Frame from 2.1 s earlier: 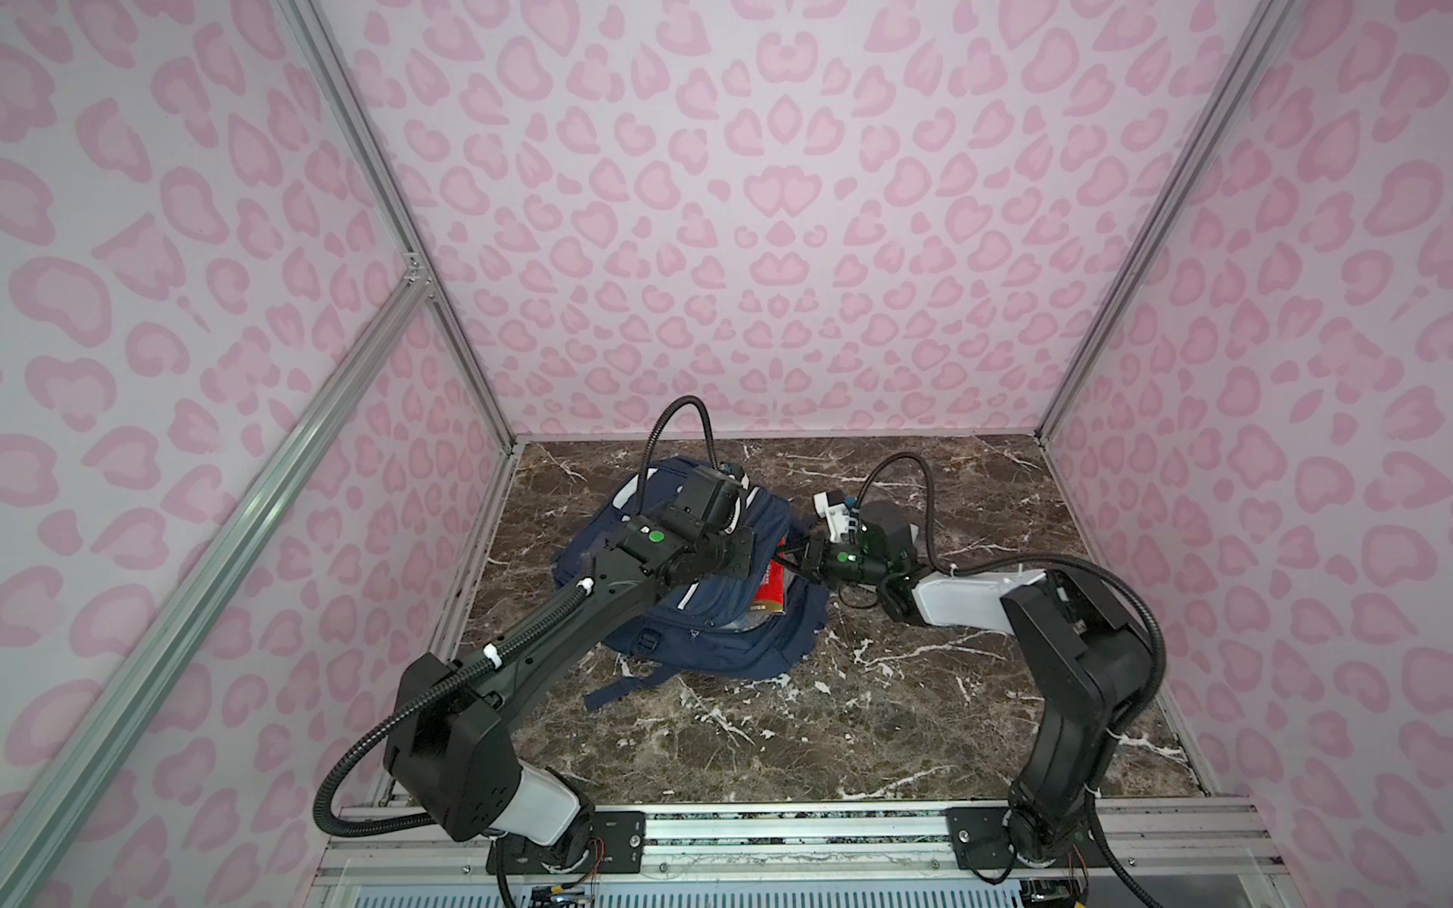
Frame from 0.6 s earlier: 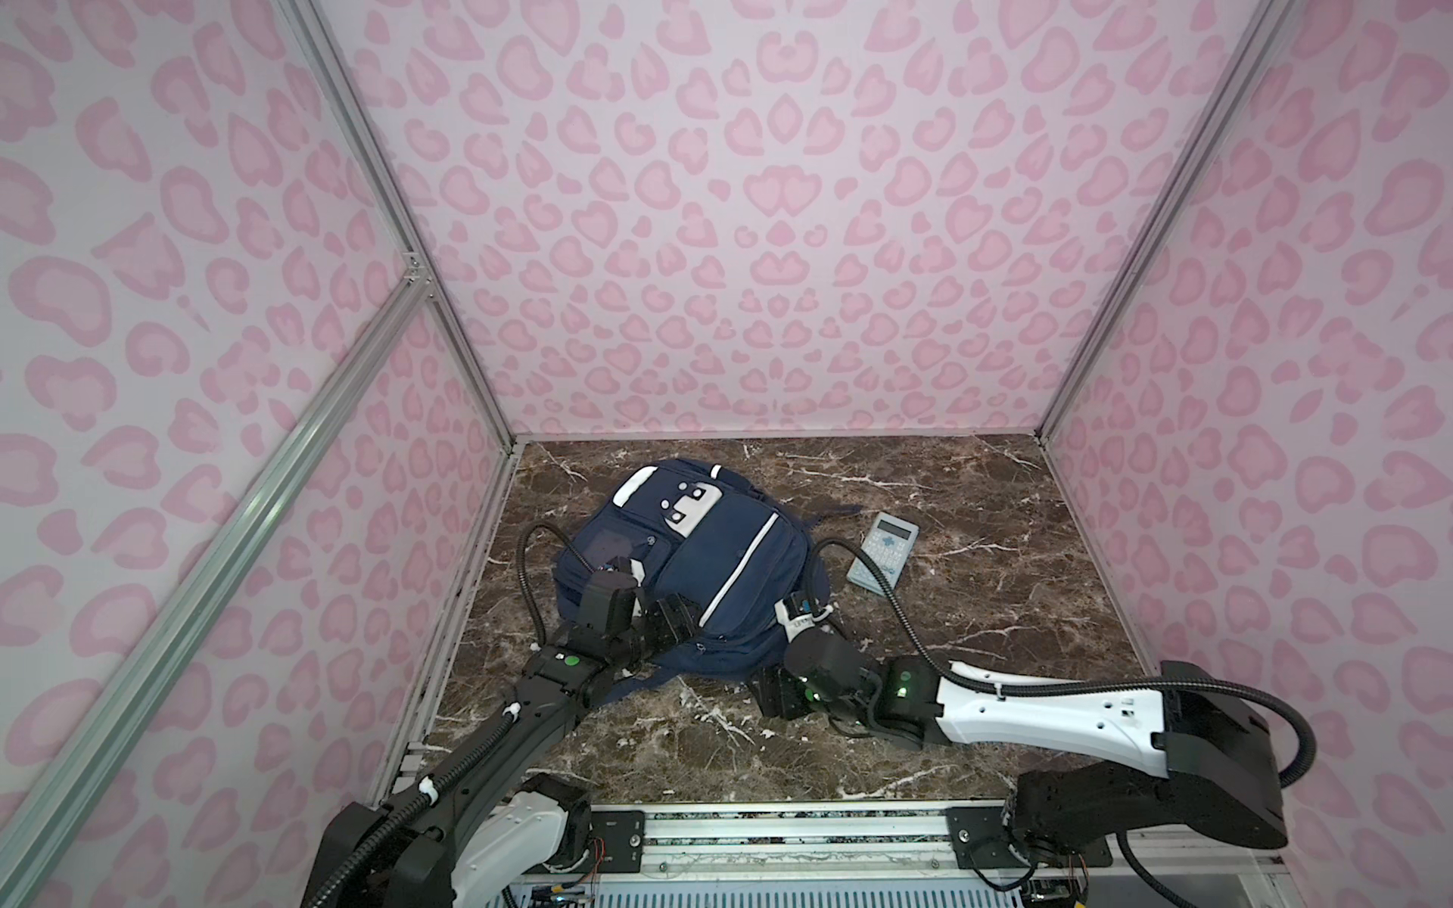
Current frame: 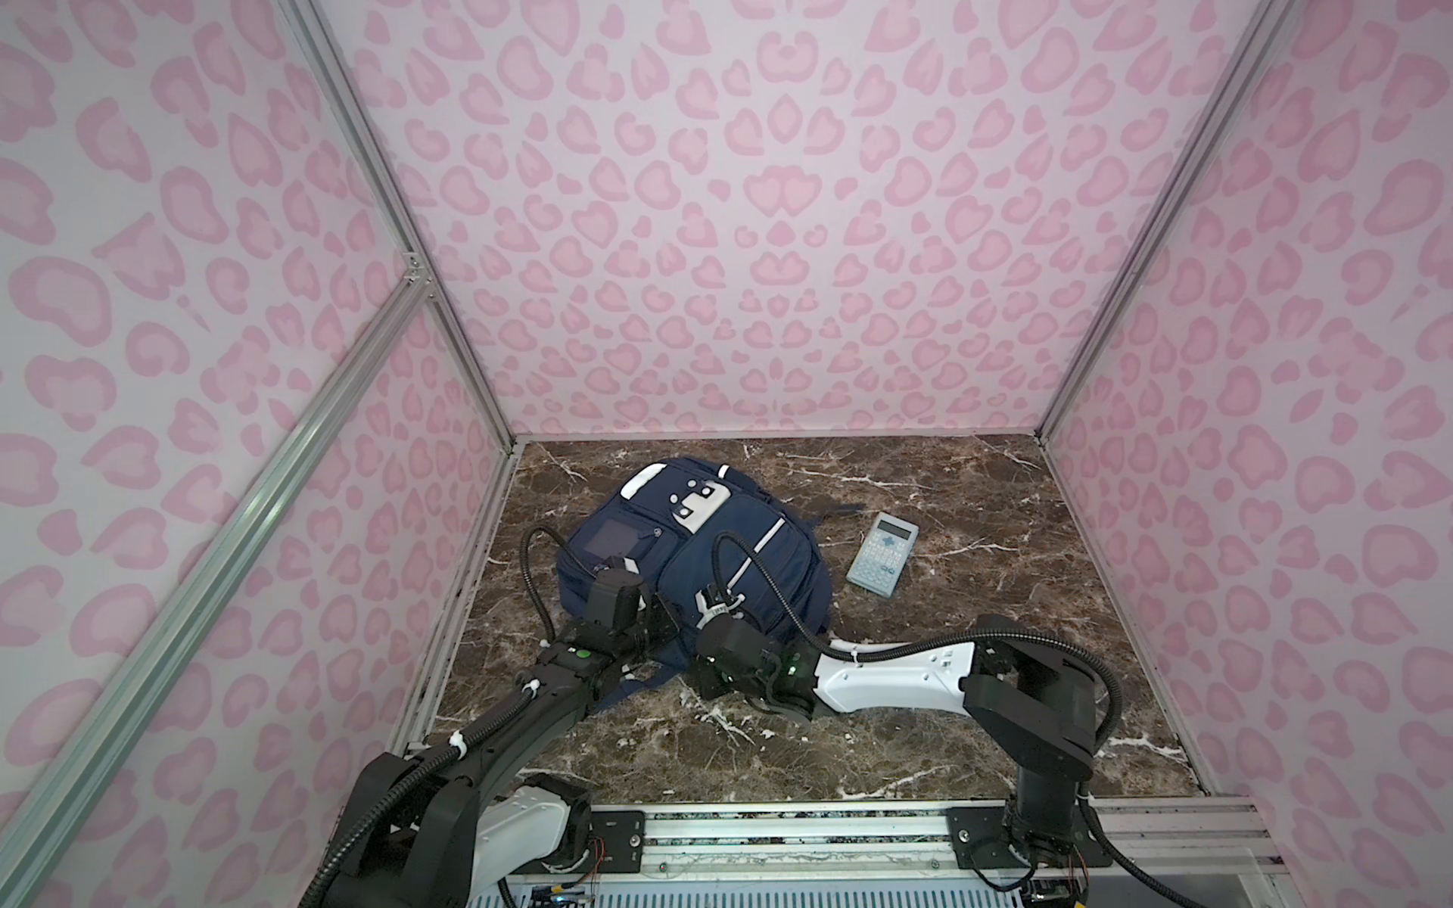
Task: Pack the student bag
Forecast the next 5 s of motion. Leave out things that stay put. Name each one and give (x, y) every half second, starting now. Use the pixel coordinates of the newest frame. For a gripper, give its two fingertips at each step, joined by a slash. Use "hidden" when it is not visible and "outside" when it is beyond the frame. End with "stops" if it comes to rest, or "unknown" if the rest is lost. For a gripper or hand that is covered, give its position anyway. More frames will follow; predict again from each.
left gripper: (674, 620)/(677, 633) (677, 613)/(679, 624) (677, 611)/(679, 622) (673, 618)/(675, 630) (675, 622)/(678, 634) (686, 621)/(689, 634) (712, 614)/(712, 626) (708, 600)/(708, 614) (704, 606)/(704, 617) (717, 620)/(720, 633) (711, 622)/(713, 633)
right gripper: (688, 667)/(695, 683) (704, 656)/(708, 670) (706, 651)/(711, 665) (772, 639)/(777, 652) (786, 632)/(790, 645) (760, 637)/(764, 651) (763, 645)/(768, 658) (755, 645)/(759, 659) stops

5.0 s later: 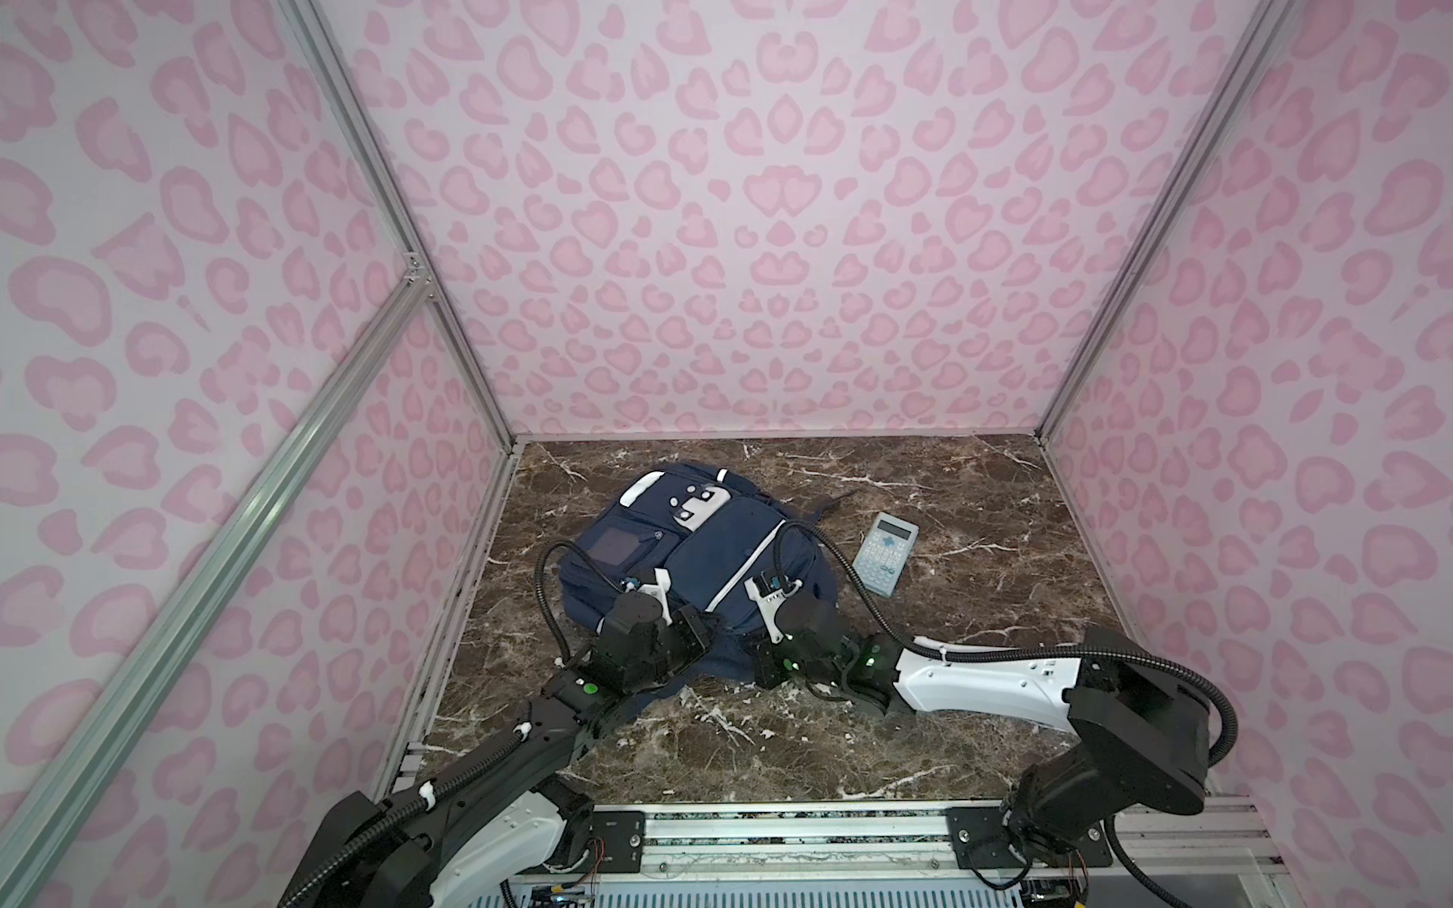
left gripper: (711, 622)/(713, 633) (712, 623)/(713, 635) (708, 625)/(709, 637) (692, 627)/(694, 638) (651, 592)/(656, 607) (621, 567)/(632, 586) (652, 634)/(656, 648) (656, 641)/(657, 654) (653, 634)/(653, 646) (645, 618)/(646, 630) (634, 593)/(635, 606)
right gripper: (751, 649)/(756, 663) (761, 652)/(766, 666) (782, 651)/(786, 665) (815, 628)/(818, 642) (797, 633)/(801, 646) (740, 680)/(747, 694) (723, 673)/(730, 687) (749, 635)/(755, 648) (785, 588)/(790, 602) (789, 571)/(794, 584) (769, 573)/(775, 585)

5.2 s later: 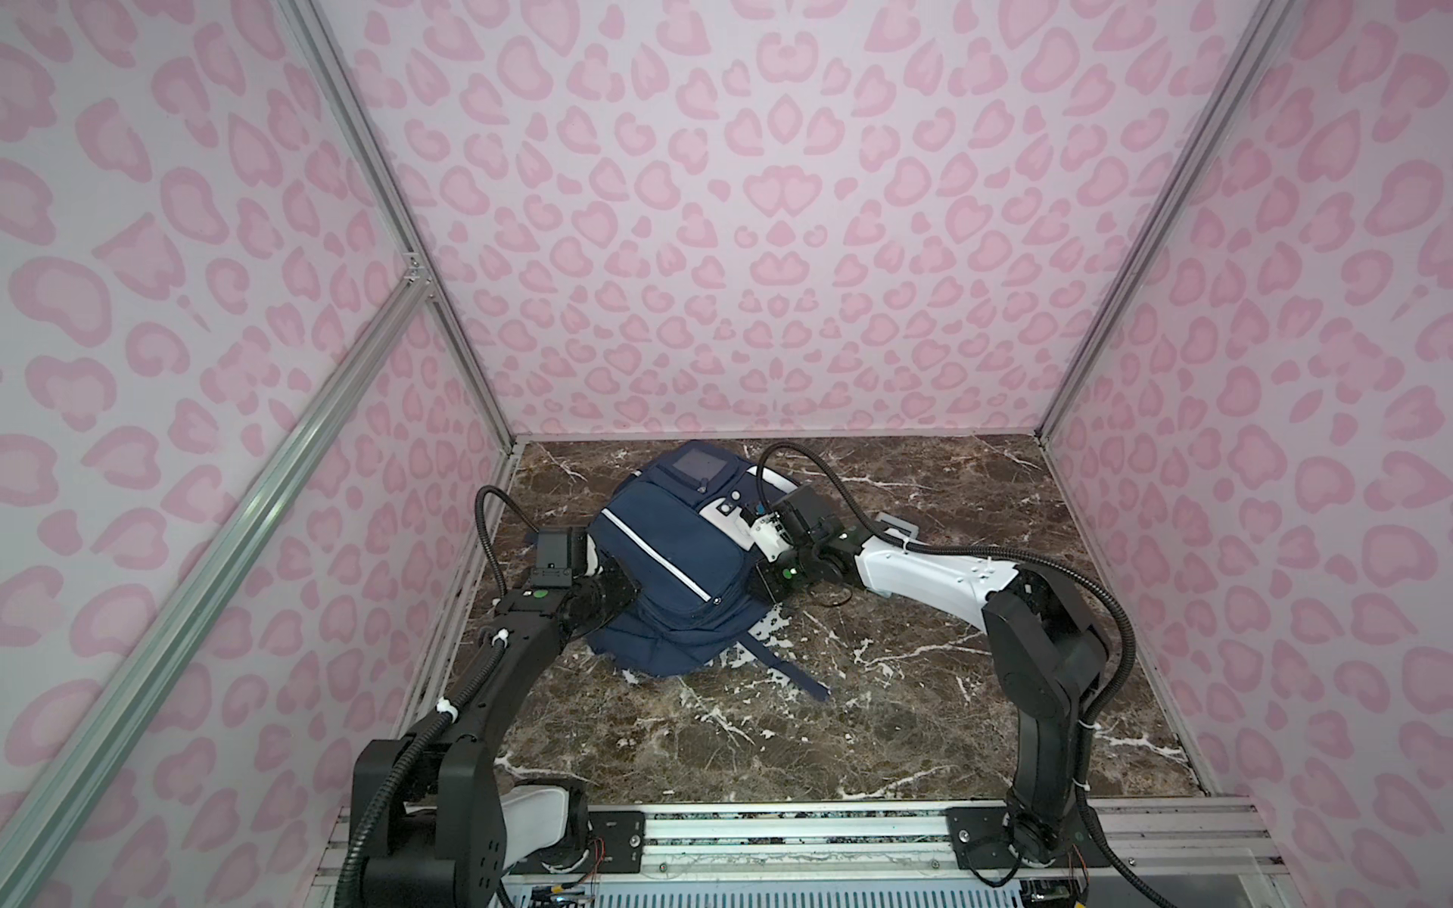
navy blue backpack: (688, 558) (692, 556) (705, 565) (727, 572) (731, 570) (731, 570) (727, 566) (726, 565) (726, 567) (726, 566) (710, 563)
left gripper: (629, 583)/(631, 597) (624, 565)/(631, 581) (633, 565)/(635, 579) (648, 517)/(655, 530) (645, 565)/(649, 579) (655, 603)/(658, 617) (682, 606)/(686, 620) (695, 604)/(699, 617) (665, 604)/(669, 617) (647, 613)/(650, 627) (685, 634)/(686, 647)
right gripper: (761, 574)/(767, 586) (722, 536)/(733, 552) (713, 580)/(725, 594) (728, 590)/(741, 603) (668, 577)/(668, 592) (655, 589)/(657, 603) (658, 575)/(660, 589) (656, 567)/(658, 581) (662, 570)/(663, 584) (674, 569)/(674, 583) (697, 602)/(697, 616)

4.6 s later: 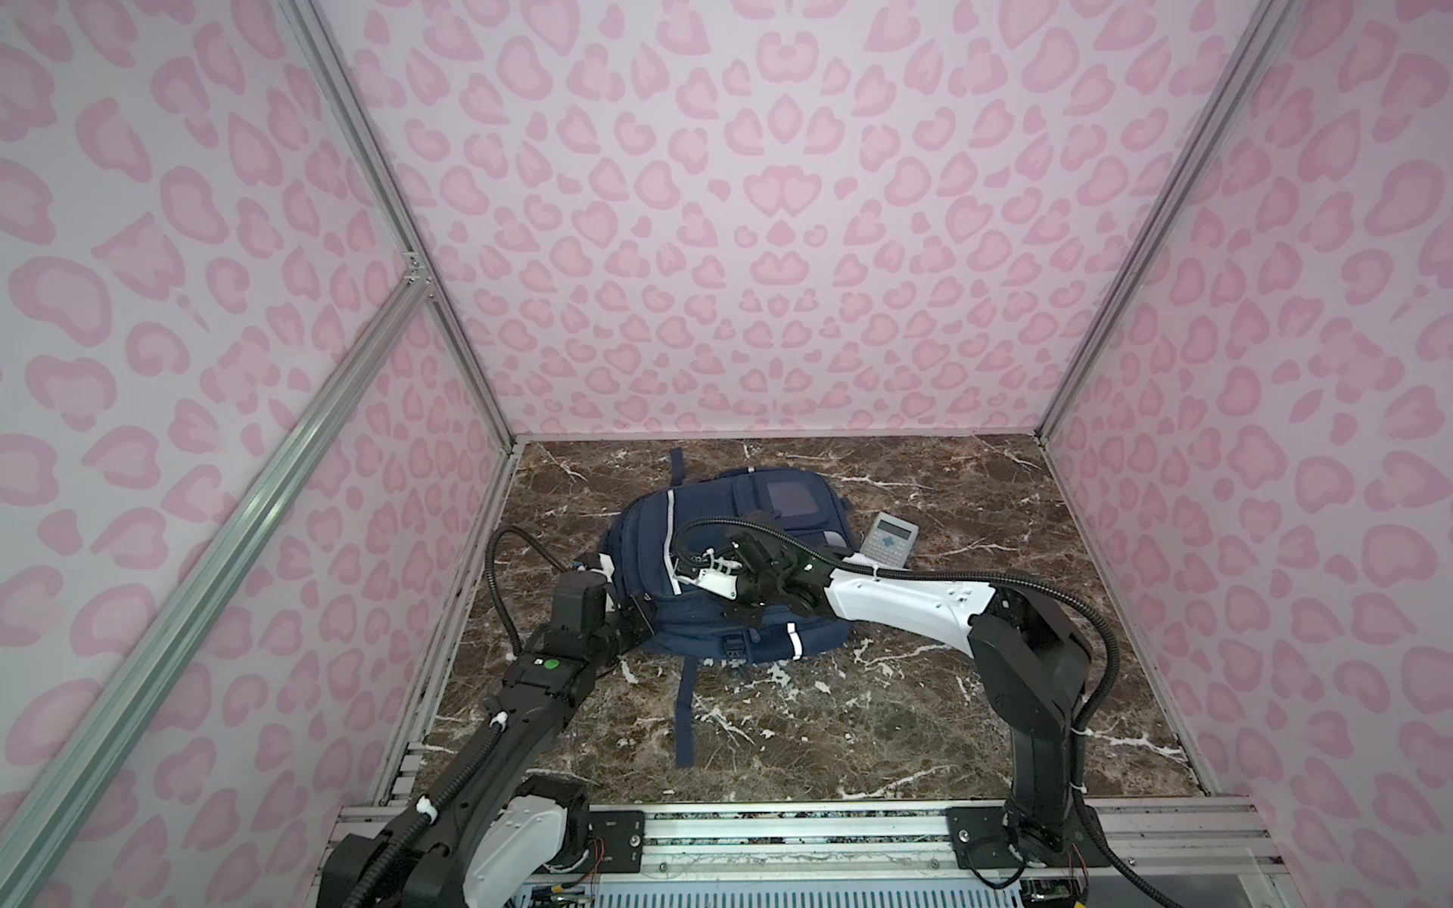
navy blue backpack: (726, 565) (706, 563) (706, 563) (711, 563) (683, 572) (682, 573) (692, 572) (700, 567) (697, 568) (704, 570) (713, 570)
left gripper: (647, 617)/(649, 631) (695, 638)/(695, 651) (697, 636)/(697, 649) (675, 620)/(675, 634) (677, 622)/(677, 636) (687, 624)/(687, 638) (682, 618)/(682, 632) (684, 615)/(684, 628) (708, 624)/(708, 637) (713, 622)/(713, 636) (692, 622)/(692, 636)
right gripper: (679, 567)/(679, 581) (702, 611)/(702, 624) (702, 608)/(702, 622) (732, 600)/(732, 613) (783, 552)/(781, 565) (740, 580)/(736, 595) (718, 578)/(716, 593) (752, 560)/(748, 573) (747, 587)/(743, 600) (720, 606)/(715, 620) (754, 599)/(749, 613)

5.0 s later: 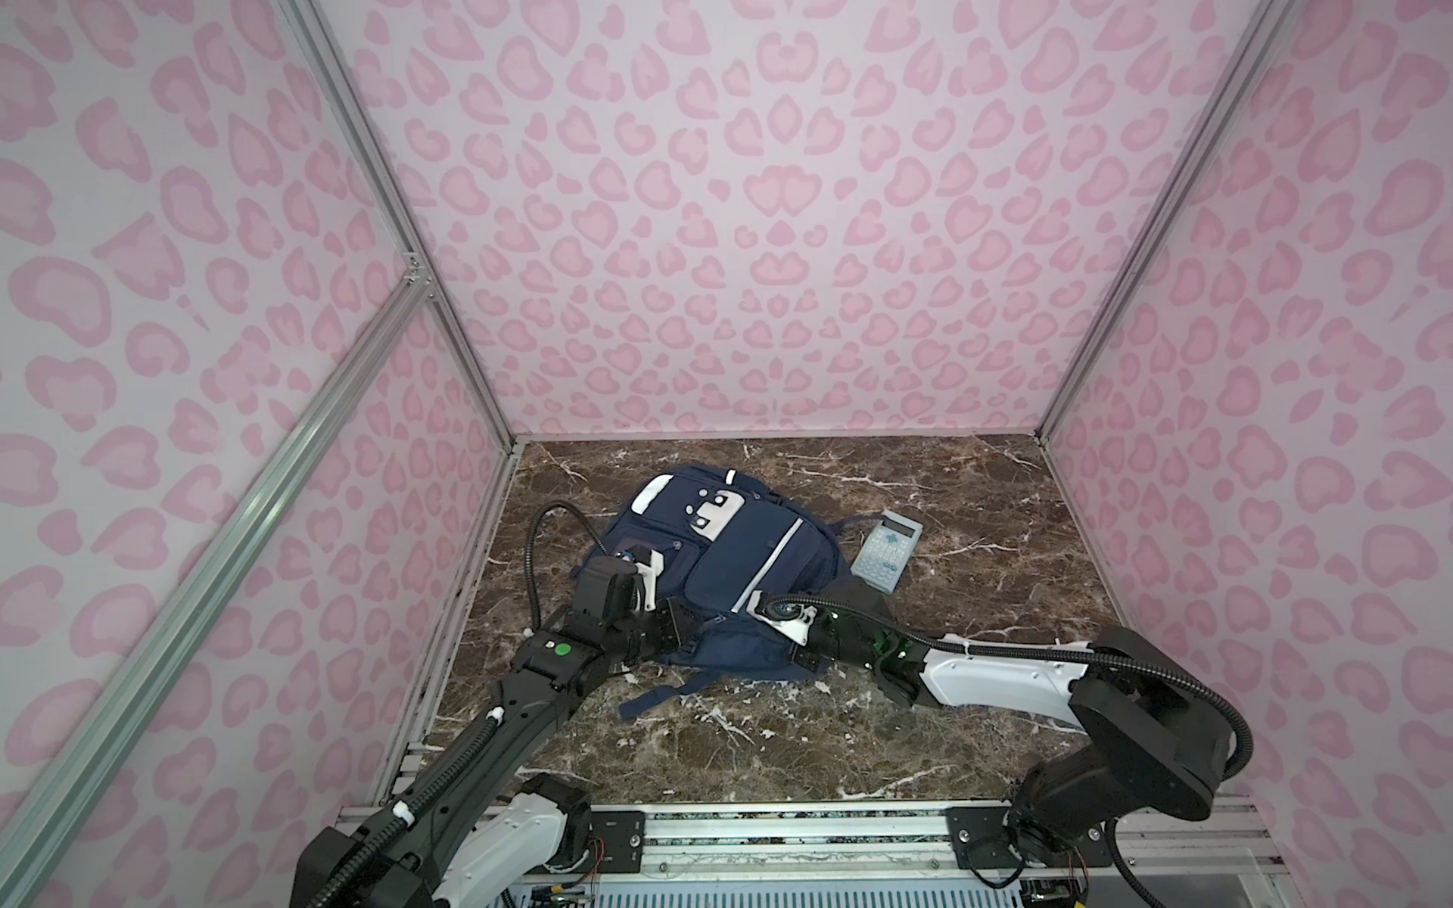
navy blue backpack: (713, 570) (731, 561) stops
grey calculator: (885, 549) (908, 529) (908, 529) (906, 529) (903, 531) (908, 537) (923, 547) (935, 547) (926, 572) (840, 563) (813, 563)
left gripper: (692, 622)/(692, 636) (733, 588)/(733, 602) (799, 518)/(796, 533) (833, 534)/(824, 548) (830, 540)/(821, 554) (825, 543)/(816, 558) (824, 543)/(815, 558) (833, 543)/(824, 558) (813, 538)/(806, 554) (804, 536)/(797, 552) (785, 536)/(783, 552)
right gripper: (754, 599)/(749, 613) (824, 595)/(831, 608) (880, 524)/(883, 549) (903, 522)/(896, 546) (894, 516)/(897, 540) (890, 520)/(904, 547) (894, 534)/(908, 561) (912, 536)/(915, 563) (906, 561)/(908, 588) (824, 563)/(826, 588) (797, 561)/(799, 586)

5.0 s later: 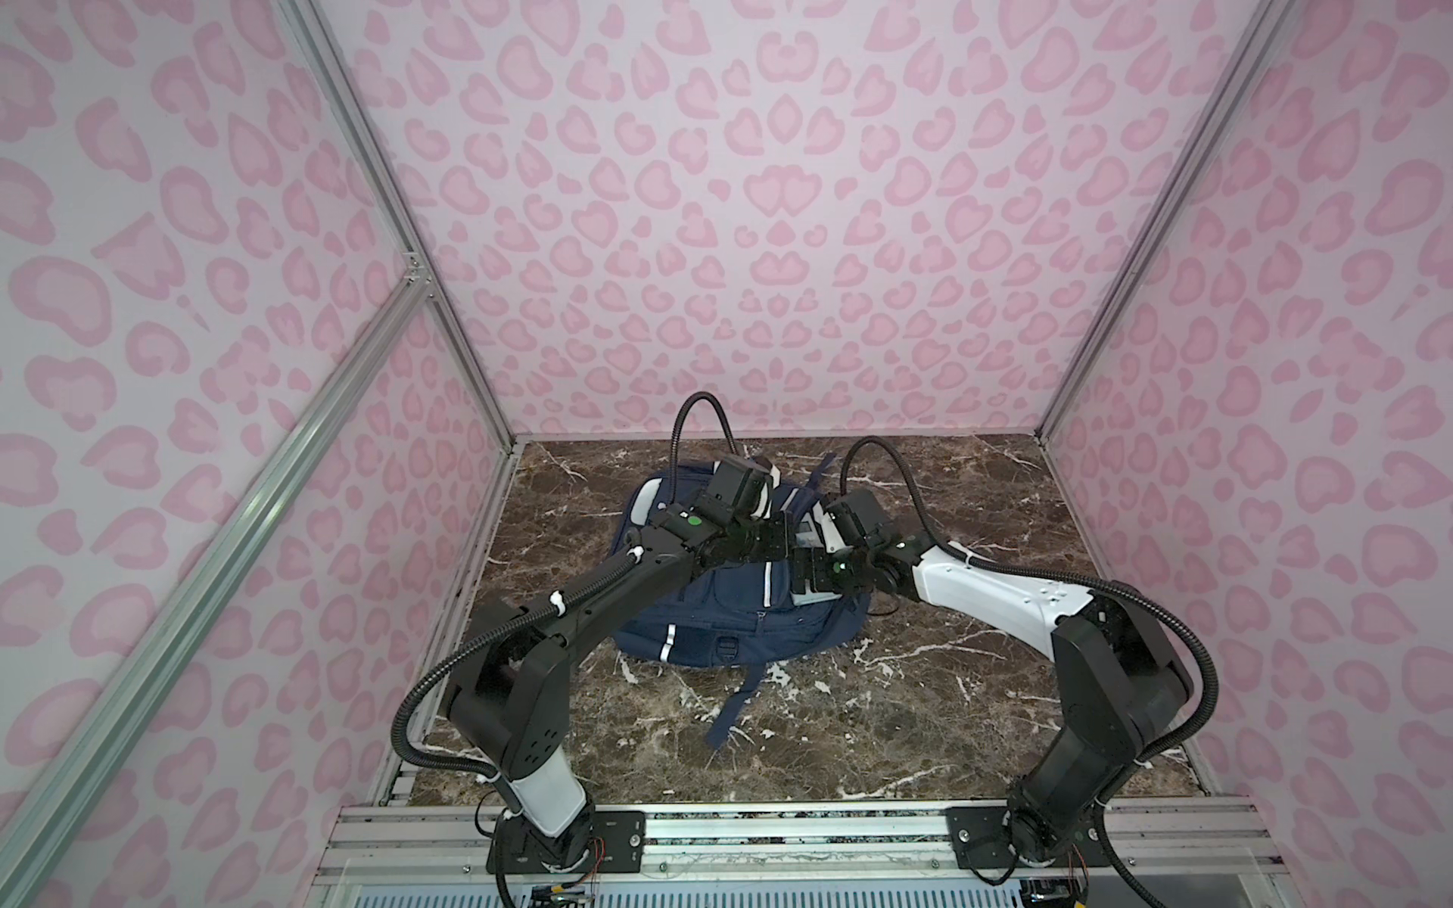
left gripper: (785, 536)/(783, 552) (784, 538)/(782, 554) (782, 540)/(780, 556) (781, 543)/(779, 558) (776, 556)/(776, 579) (729, 595)/(729, 611) (722, 599)/(722, 613) (715, 604)/(715, 617) (705, 609)/(705, 623) (694, 614)/(694, 628) (682, 608)/(682, 622)
right gripper: (797, 561)/(799, 586) (802, 563)/(805, 586) (807, 565)/(811, 587) (813, 567)/(817, 588) (801, 645)/(810, 665) (749, 651)/(756, 665) (754, 649)/(761, 663) (810, 629)/(815, 642) (783, 645)/(788, 659) (755, 662)/(761, 676) (752, 667)/(759, 680)

